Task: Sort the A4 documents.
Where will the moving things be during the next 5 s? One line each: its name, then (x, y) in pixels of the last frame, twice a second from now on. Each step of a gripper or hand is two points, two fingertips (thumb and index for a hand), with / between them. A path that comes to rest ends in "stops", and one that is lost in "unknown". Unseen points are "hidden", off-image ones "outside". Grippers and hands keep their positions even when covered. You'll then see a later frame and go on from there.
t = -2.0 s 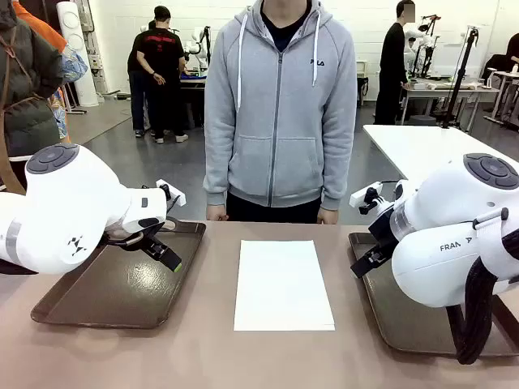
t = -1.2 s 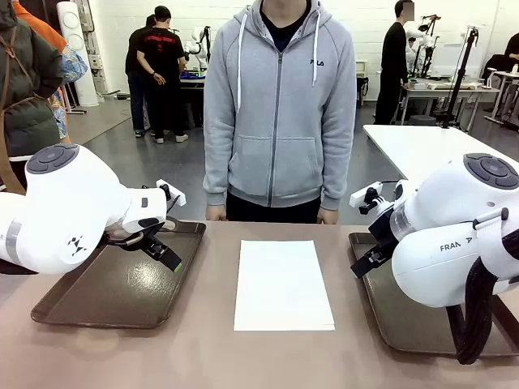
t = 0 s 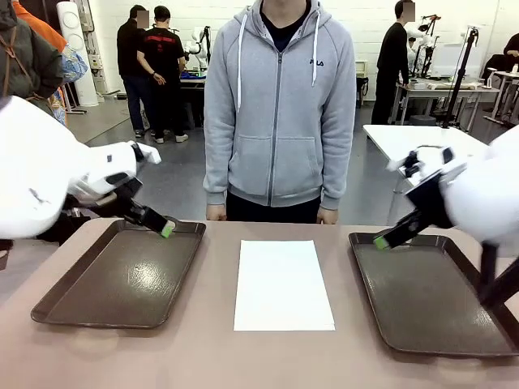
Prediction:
white A4 sheet: (281, 284) (281, 284) (281, 284) (281, 284) (281, 284) (281, 284) (275, 281) (270, 260) (278, 229) (289, 196) (289, 192)
hand on the left: (225, 219)/(219, 223) (225, 219)/(219, 223) (225, 219)/(219, 223) (225, 219)/(219, 223) (234, 210)/(232, 216) (252, 231)/(234, 238) (243, 242)/(230, 245) (234, 220)/(233, 227) (239, 200)/(236, 205) (247, 182)/(238, 184) (249, 178)/(241, 181)
hand on the right: (318, 222)/(324, 226) (318, 222)/(324, 226) (317, 222)/(323, 226) (317, 222)/(323, 226) (314, 221)/(320, 224) (304, 217)/(308, 221) (304, 212)/(306, 217) (306, 202)/(304, 208) (308, 190)/(310, 197) (309, 179)/(318, 184) (307, 177)/(318, 182)
robot's left gripper: (167, 233)/(139, 221) (116, 207)/(91, 201) (93, 200)/(67, 195) (95, 200)/(70, 196) stops
robot's right gripper: (403, 227)/(379, 244) (461, 213)/(445, 225) (467, 203)/(451, 212) (460, 209)/(445, 218) stops

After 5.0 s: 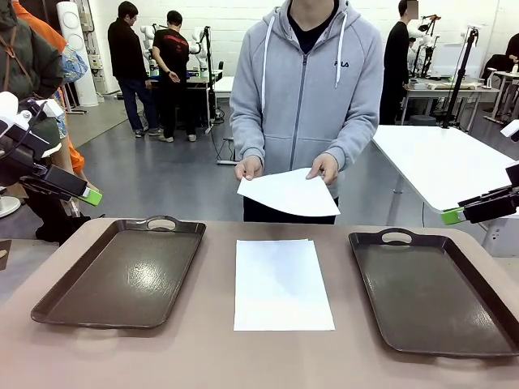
white A4 sheet: (289, 192) (284, 184) (288, 194) (278, 168) (290, 194) (290, 192) (293, 193) (296, 191) (294, 199) (283, 196) (281, 193)
hand on the left: (249, 178)/(241, 181) (247, 173)/(238, 176) (226, 188)/(206, 191) (171, 194)/(148, 206) (178, 197)/(155, 208) (178, 195)/(156, 207) (178, 197)/(157, 209) (180, 195)/(159, 208) (174, 204)/(143, 216) stops
hand on the right: (307, 177)/(318, 182) (305, 175)/(317, 179) (310, 171)/(322, 176) (322, 164)/(328, 178) (319, 186)/(332, 186) (316, 182)/(330, 184) (316, 181)/(330, 182) (318, 179)/(331, 178) (318, 183)/(332, 184) (312, 183)/(326, 186) (306, 180)/(319, 182)

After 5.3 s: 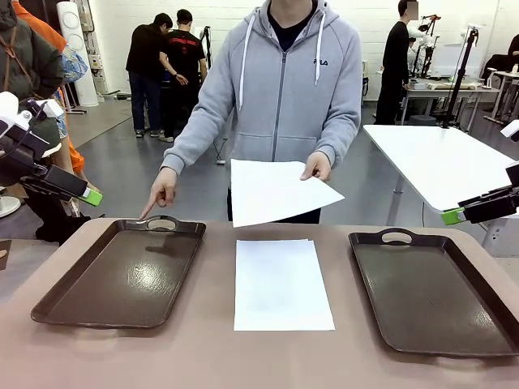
white A4 sheet: (280, 190) (279, 188) (275, 187) (272, 185) (270, 182) (270, 182) (270, 183) (270, 187) (270, 191) (269, 197) (268, 200)
robot's left gripper: (98, 202)/(73, 198) (146, 210)/(120, 217) (205, 184)/(183, 206) (238, 177)/(221, 204) (243, 174)/(231, 205) (246, 172)/(236, 201) (247, 180)/(242, 192) (244, 182)/(244, 183) stops

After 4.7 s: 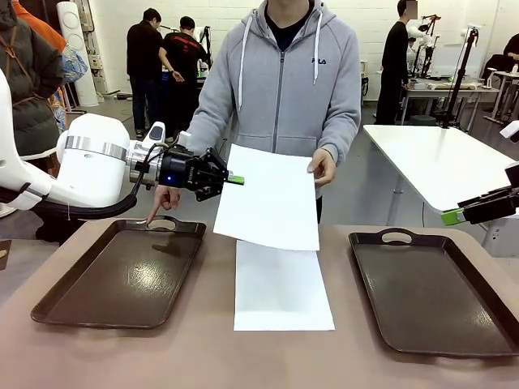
white A4 sheet: (268, 199) (268, 200) (257, 204) (225, 212) (182, 220) (168, 234) (154, 247) (143, 260) (136, 267) stops
hand on the left: (174, 207)/(148, 223) (175, 207)/(149, 224) (174, 206)/(148, 224) (172, 205)/(146, 221) (172, 203)/(147, 217) (172, 203)/(148, 216) (172, 203)/(149, 214) (172, 203)/(149, 213) (170, 203)/(147, 214) (171, 202)/(148, 212) (173, 197)/(154, 207)
hand on the right: (308, 170)/(314, 182) (311, 174)/(311, 185) (306, 181)/(308, 188) (304, 196)/(310, 202) (320, 220)/(325, 223) stops
robot's left gripper: (243, 183)/(243, 183) (243, 183)/(243, 183) (243, 183)/(243, 183) (222, 182)/(222, 182) (178, 188)/(178, 188) (163, 214)/(163, 214) (146, 225)/(145, 225) (131, 244)/(131, 244) (124, 246)/(124, 246) (120, 244)/(120, 244) (125, 242)/(117, 246)

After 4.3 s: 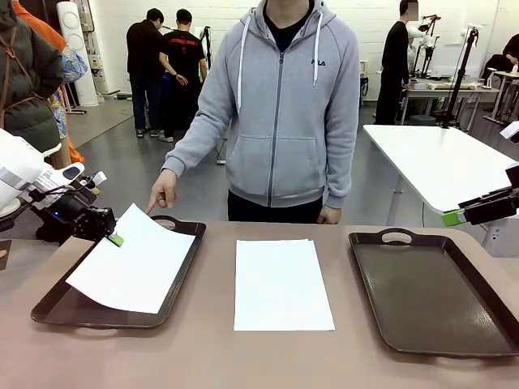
hand on the left: (170, 203)/(146, 215) (172, 199)/(152, 209) (175, 194)/(158, 203) (178, 190)/(164, 198) (221, 203)/(214, 206) (228, 213)/(223, 216) stops
robot's left gripper: (120, 244)/(120, 244) (122, 243)/(119, 245) (124, 241)/(110, 248) (117, 236)/(92, 245) (118, 235)/(92, 244) (119, 233)/(94, 243) (119, 234)/(94, 244) (134, 231)/(109, 240) (164, 186)/(142, 187) (149, 167)/(137, 162) (118, 181)/(106, 173)

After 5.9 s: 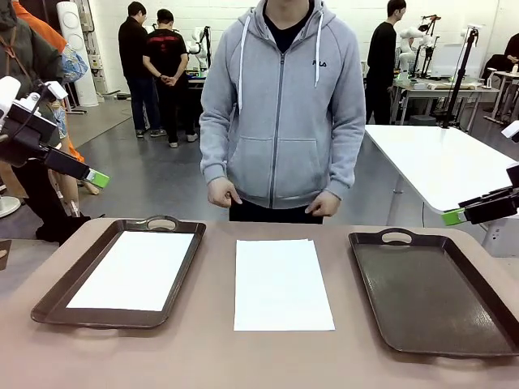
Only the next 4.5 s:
white A4 sheet: (278, 284) (276, 281) (275, 262) (282, 222) (297, 201) (291, 202) (284, 199) (282, 197) stops
hand on the left: (241, 203)/(230, 207) (244, 228)/(230, 230) (243, 230)/(233, 234) (242, 202)/(243, 210) (255, 190)/(254, 197) (258, 189)/(249, 194) (242, 191)/(239, 196) (219, 192)/(209, 199) (194, 193)/(175, 203) (171, 192)/(144, 203)
hand on the right: (307, 211)/(314, 215) (301, 208)/(308, 212) (301, 204)/(304, 211) (304, 197)/(307, 205) (307, 189)/(319, 195) (309, 191)/(323, 195) (306, 189)/(321, 192) (307, 187)/(322, 191) stops

